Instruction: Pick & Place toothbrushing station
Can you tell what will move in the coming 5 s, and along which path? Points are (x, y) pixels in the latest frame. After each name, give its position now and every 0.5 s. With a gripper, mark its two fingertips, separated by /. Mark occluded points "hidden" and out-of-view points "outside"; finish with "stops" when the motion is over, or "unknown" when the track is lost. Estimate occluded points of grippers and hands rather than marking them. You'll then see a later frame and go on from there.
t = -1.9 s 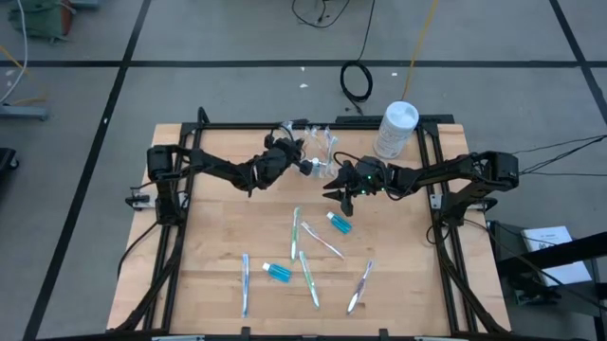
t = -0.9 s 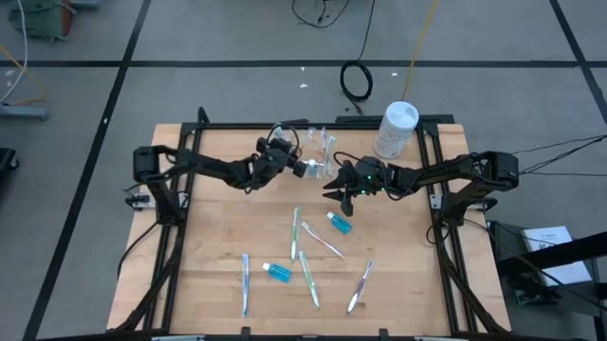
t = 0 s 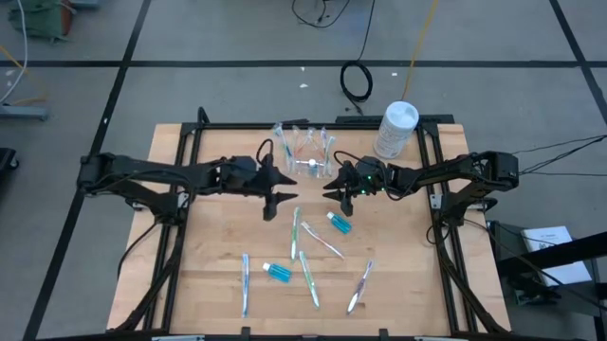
robot's left gripper: (296, 184)/(297, 195) (288, 213)/(286, 225) (272, 229)/(269, 240) (266, 260)/(259, 271) (269, 263)/(263, 273) stops
robot's right gripper: (322, 195)/(323, 189) (324, 196)/(324, 190) (324, 199)/(324, 193) (323, 199)/(324, 193) (323, 202)/(323, 196) (323, 207)/(323, 200) (323, 214)/(322, 207) (318, 210)/(318, 203) stops

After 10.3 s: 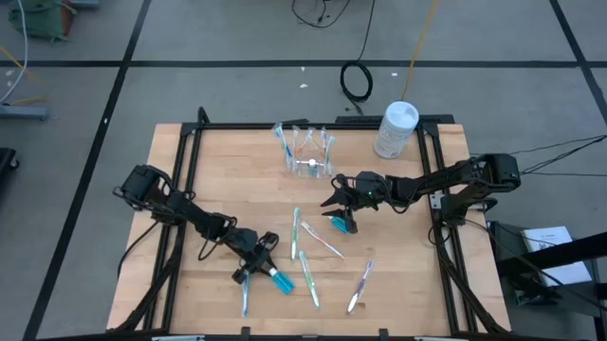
blue mouthwash bottle: (282, 281) (290, 248) (300, 184) (304, 156) (308, 159) (311, 161) stops
robot's left gripper: (274, 270)/(270, 275) (283, 248)/(280, 253) (299, 169)/(296, 173) (296, 144)/(292, 147) (300, 146)/(296, 149) (314, 148)/(306, 151) (318, 147)/(311, 153) (288, 137)/(289, 146) (254, 158)/(256, 166) (252, 180)/(253, 187) (257, 179)/(258, 187)
robot's right gripper: (321, 213)/(320, 206) (328, 218)/(327, 211) (325, 199)/(325, 192) (325, 199)/(325, 192) (322, 197)/(323, 190) (323, 195)/(323, 187) (323, 195)/(323, 188) (323, 195)/(324, 189) (319, 193)/(321, 187) (325, 243)/(325, 240) (353, 291)/(355, 290)

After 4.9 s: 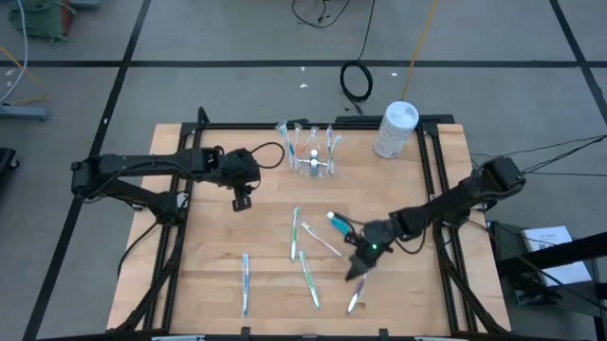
purple and white toothbrush: (359, 288) (359, 288) (359, 288) (359, 288) (362, 279) (365, 271) (364, 255) (350, 210) (337, 165) (330, 153) (329, 155)
robot's left gripper: (254, 181)/(255, 188) (277, 168)/(277, 176) (287, 158)/(287, 167) (287, 159)/(287, 167) (285, 161)/(285, 169) (285, 161)/(285, 169) (285, 161)/(285, 170) (283, 163)/(283, 172) (281, 164)/(282, 172) (285, 168)/(286, 176) (290, 171)/(292, 179)
robot's right gripper: (346, 282)/(348, 281) (362, 304)/(363, 302) (357, 290)/(360, 289) (364, 278)/(367, 277) (360, 261)/(363, 260) (361, 255)/(361, 255) (356, 248)/(356, 248) (342, 192)/(342, 192) (336, 143)/(336, 143) (329, 141)/(329, 141) (329, 151)/(329, 151)

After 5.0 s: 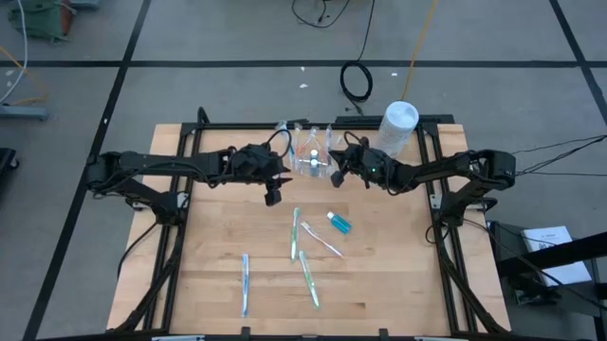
green and white toothbrush: (294, 234) (294, 234) (294, 234) (294, 234) (296, 232) (296, 231) (296, 231) (294, 229) (292, 227) (286, 227) (289, 199)
robot's left gripper: (290, 171)/(292, 179) (292, 175)/(294, 182) (295, 192)/(298, 199) (294, 217)/(297, 222) (291, 219)/(296, 223) (288, 218)/(293, 222) (291, 214)/(297, 217) (288, 214)/(294, 217) (288, 212)/(291, 214) (290, 213)/(292, 214) (295, 186)/(295, 187)
robot's right gripper: (329, 151)/(329, 151) (329, 154)/(331, 151) (335, 167)/(338, 162) (335, 182)/(338, 178) (331, 209)/(332, 204) stops

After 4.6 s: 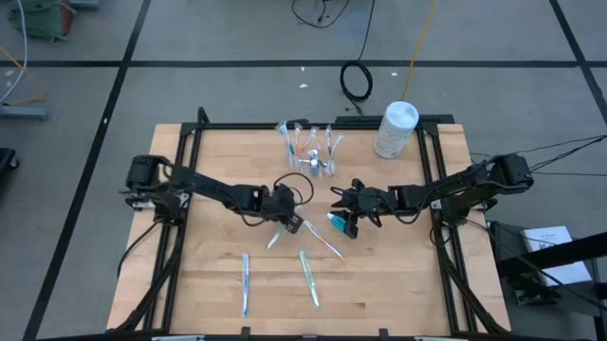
green and white toothbrush: (285, 227) (290, 192) (292, 154) (293, 141) (294, 144) (293, 146) stops
robot's left gripper: (292, 212)/(293, 213) (296, 175)/(296, 175) (292, 133)/(293, 133) (295, 126)/(296, 126) (293, 124)/(294, 124) (293, 127)/(293, 127) (298, 140)/(298, 140) (298, 147)/(301, 149) (293, 149)/(302, 158) (276, 143)/(285, 153) (279, 162)/(285, 174)
robot's right gripper: (330, 211)/(331, 206) (330, 211)/(331, 206) (329, 211)/(330, 206) (328, 211)/(330, 205) (329, 211)/(329, 205) (329, 211)/(329, 205) (329, 211)/(329, 205) (326, 210)/(328, 205) (326, 211)/(327, 205) (326, 219)/(328, 207) (330, 224)/(332, 213)

